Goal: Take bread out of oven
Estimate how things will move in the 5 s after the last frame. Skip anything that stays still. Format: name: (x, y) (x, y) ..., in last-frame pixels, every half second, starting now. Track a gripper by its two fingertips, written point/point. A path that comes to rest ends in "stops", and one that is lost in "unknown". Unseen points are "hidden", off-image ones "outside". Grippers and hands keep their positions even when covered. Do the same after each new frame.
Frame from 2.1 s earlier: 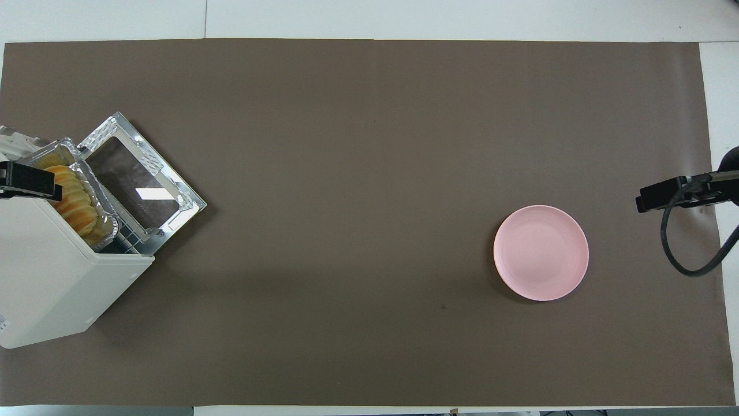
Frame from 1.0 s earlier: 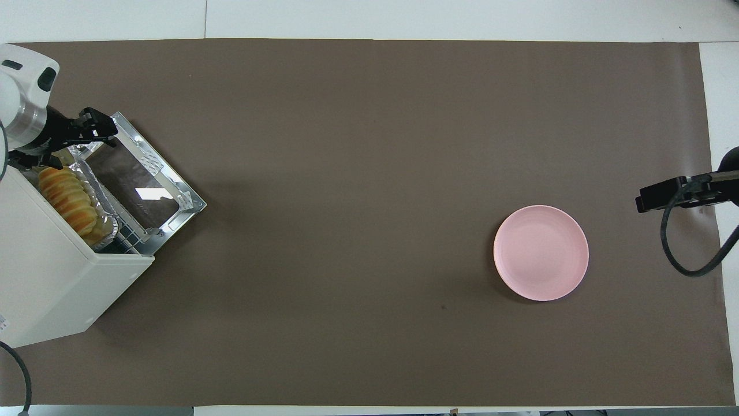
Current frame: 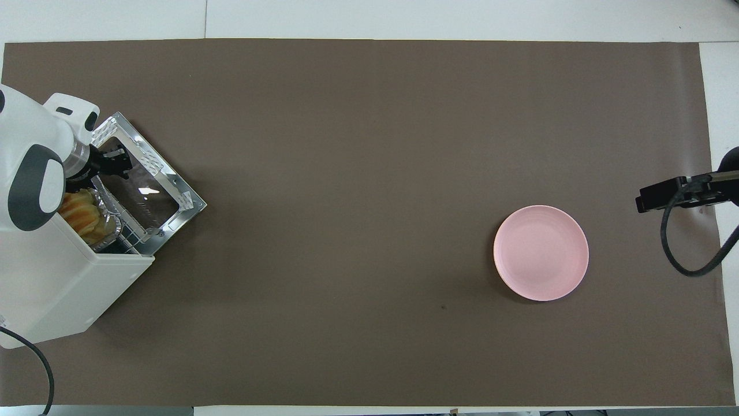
aluminium foil tray: (74, 195) (117, 179) (222, 163) (305, 177) (314, 183) stops
golden ridged bread: (73, 200) (117, 183) (177, 151) hidden (314, 181) (314, 181) (314, 181) (314, 181) (314, 181) (314, 181) (320, 182)
robot's left gripper: (119, 174)/(94, 185) (120, 169)/(119, 170) (270, 137)/(269, 137) (340, 174)/(338, 174) (326, 137)/(295, 141) (124, 135)/(63, 148) (61, 207)/outside (65, 205)/outside (68, 201)/(1, 211) (66, 207)/outside (65, 207)/outside
robot's right gripper: (705, 198)/(642, 204) (705, 198)/(642, 204) (705, 198)/(642, 204) (705, 198)/(642, 204) (703, 203)/(640, 210) (702, 204)/(639, 211) (586, 199)/(527, 207) (442, 183)/(394, 184) (394, 173)/(352, 171) (373, 175)/(335, 176) (358, 177)/(347, 178)

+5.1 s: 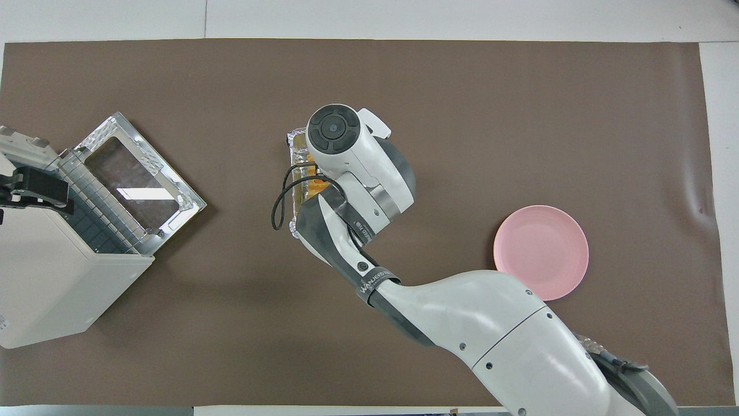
aluminium foil tray: (320, 184) (368, 157) (465, 124) (516, 117) (517, 120) (517, 120) (517, 120) (525, 126) stops
golden ridged bread: (321, 183) (371, 155) (465, 124) (514, 117) (513, 120) (513, 120) (513, 120) (524, 131) (535, 195) (533, 253) (531, 263)
robot's right gripper: (356, 177)/(350, 177) (406, 150)/(405, 150) (513, 112)/(512, 112) (540, 112)/(539, 112) (555, 110)/(530, 117) (542, 107)/(508, 119) (523, 114)/(504, 120) (527, 128)/(520, 130) (538, 184)/(533, 185) (536, 261)/(532, 262) (532, 262)/(528, 263)

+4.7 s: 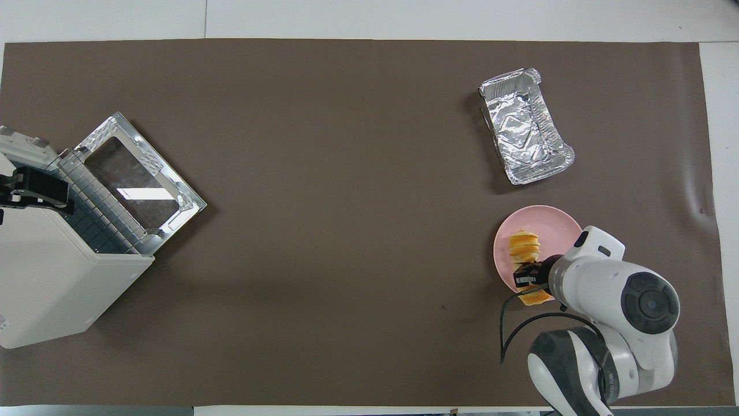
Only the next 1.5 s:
robot's right gripper: (532, 265)/(527, 266) (538, 257)/(525, 260) (597, 216)/(547, 227) (684, 200)/(624, 213)

